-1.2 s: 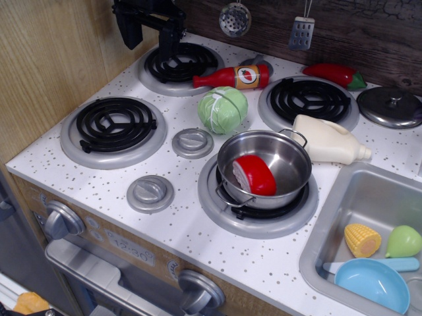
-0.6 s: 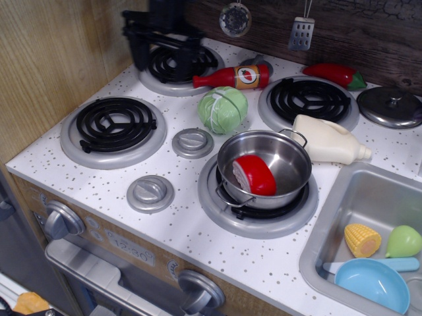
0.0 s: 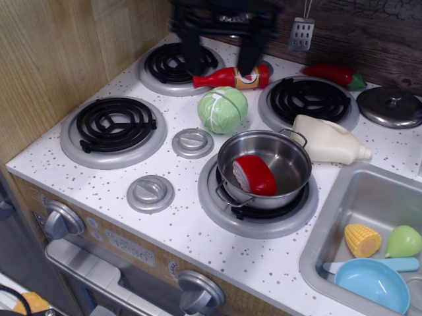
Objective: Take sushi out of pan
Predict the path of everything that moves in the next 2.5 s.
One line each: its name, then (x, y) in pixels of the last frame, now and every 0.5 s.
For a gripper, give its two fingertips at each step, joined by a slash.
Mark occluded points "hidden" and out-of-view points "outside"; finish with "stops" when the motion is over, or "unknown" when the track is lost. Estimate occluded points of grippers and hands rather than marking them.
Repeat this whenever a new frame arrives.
red and white sushi: (255, 176) (255, 176) (255, 176) (257, 176) (260, 156) (213, 122)
black robot gripper: (194, 74)/(245, 75) (232, 132)/(277, 125) (237, 166)/(279, 155) (236, 186)/(274, 173) (239, 164)/(275, 152) (191, 129)/(228, 121)

